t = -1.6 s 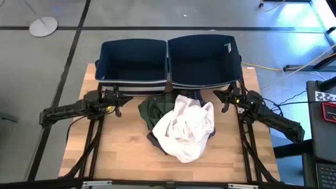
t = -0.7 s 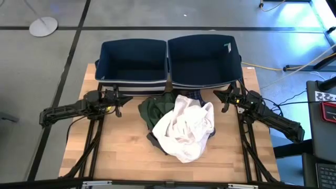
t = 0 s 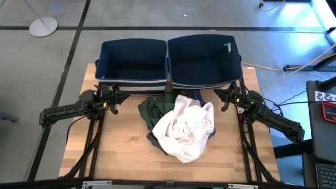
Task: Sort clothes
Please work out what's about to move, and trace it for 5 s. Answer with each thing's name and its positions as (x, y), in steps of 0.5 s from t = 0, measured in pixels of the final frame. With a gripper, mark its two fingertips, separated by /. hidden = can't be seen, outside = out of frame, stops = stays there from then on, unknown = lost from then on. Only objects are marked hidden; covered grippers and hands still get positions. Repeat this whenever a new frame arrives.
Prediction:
white shirt: (185, 128) (185, 128) (185, 128) (185, 128) (185, 128) (185, 128) (185, 128) (185, 129) (184, 128) (180, 122) (164, 94)
robot's left gripper: (130, 94)/(130, 94) (125, 98)/(125, 98) (152, 102)/(152, 102) (170, 115)/(170, 115) (174, 106)/(173, 115) (176, 110)/(174, 125) (183, 119)/(182, 131) (183, 122)/(181, 133) (178, 121)/(177, 130) (186, 122)/(186, 123) (182, 97)/(182, 98)
robot's right gripper: (214, 90)/(214, 90) (214, 90)/(215, 90) (220, 88)/(220, 87) (228, 84)/(228, 83) (228, 84)/(228, 83) (231, 81)/(231, 80) (230, 81)/(230, 81) stops

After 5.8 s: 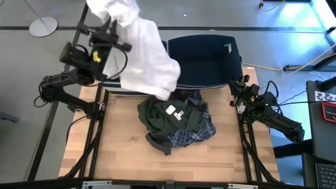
white shirt: (138, 50) (140, 55) (144, 65) (146, 70) (145, 70) (144, 69) stops
robot's left gripper: (113, 15)/(114, 16) (121, 26)/(122, 26) (132, 54)/(132, 54) (130, 54)/(134, 57) (147, 61)/(150, 67) (158, 84)/(160, 91) (158, 79)/(159, 85) (158, 79)/(159, 80) (137, 48)/(137, 48) (129, 52)/(129, 52) (131, 56)/(135, 60)

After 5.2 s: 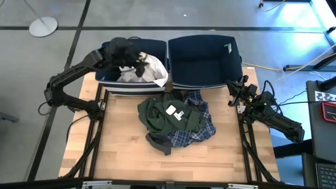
robot's left gripper: (146, 59)/(149, 64) (160, 78)/(161, 86) (159, 80)/(158, 86) (162, 77)/(162, 82) (163, 76)/(163, 80) (153, 68)/(153, 68) (141, 63)/(141, 64) (144, 70)/(147, 76) (141, 86)/(142, 94) (145, 89)/(147, 97) (146, 94)/(148, 101)
robot's right gripper: (226, 81)/(227, 80) (226, 81)/(227, 80) (226, 81)/(226, 80) (226, 81)/(226, 80) (226, 81)/(226, 80) (226, 81)/(226, 81) (226, 81)/(226, 81) (224, 87)/(224, 86) (230, 96)/(228, 86) (212, 95)/(207, 85) (187, 120)/(186, 108)

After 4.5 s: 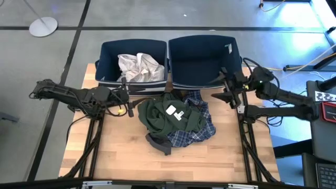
dark green garment: (169, 114) (169, 114) (169, 114) (168, 114) (169, 115) (169, 117) (169, 116) (167, 112) (167, 110) (171, 102) (183, 82)
robot's left gripper: (145, 89)/(147, 97) (146, 94)/(148, 101) (146, 95)/(147, 102) (149, 106)/(149, 113) (159, 114)/(160, 121) (161, 114)/(161, 120) (161, 113)/(162, 120) (162, 116)/(162, 123) (161, 117)/(161, 124) (151, 104)/(150, 112) (151, 103)/(151, 111)
robot's right gripper: (212, 95)/(207, 85) (187, 120)/(186, 108) (180, 125)/(180, 115) (174, 123)/(176, 114) (169, 125)/(171, 115) (169, 133)/(169, 123) (164, 126)/(166, 117) (163, 118)/(164, 113) (168, 112)/(168, 111) (176, 101)/(176, 100) (191, 81)/(192, 80)

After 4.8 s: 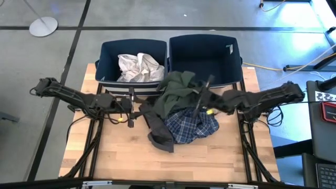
dark green garment: (177, 92) (194, 62) (204, 47) (205, 54) (204, 60) (199, 66) (196, 70) (194, 71) stops
robot's right gripper: (186, 88)/(186, 87) (205, 60)/(206, 59) (215, 33)/(216, 32) (208, 44)/(209, 43) (203, 52)/(203, 52) (196, 61)/(196, 60) (191, 68)/(192, 66) (192, 66)/(197, 60) (193, 63)/(199, 57) (182, 92)/(185, 83) (180, 112)/(180, 102)

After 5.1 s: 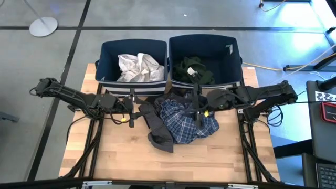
blue plaid shirt: (189, 117) (189, 117) (189, 117) (189, 117) (188, 117) (189, 116) (191, 117) (190, 118) (191, 111) (197, 91) (203, 74)
robot's right gripper: (180, 114)/(180, 103) (179, 126)/(178, 117) (182, 127)/(182, 118) (181, 128)/(180, 119) (178, 126)/(178, 119) (177, 125)/(177, 125) (183, 124)/(183, 123) (188, 109)/(188, 109) (192, 92)/(193, 91) (204, 66)/(205, 66) (226, 31)/(227, 30)

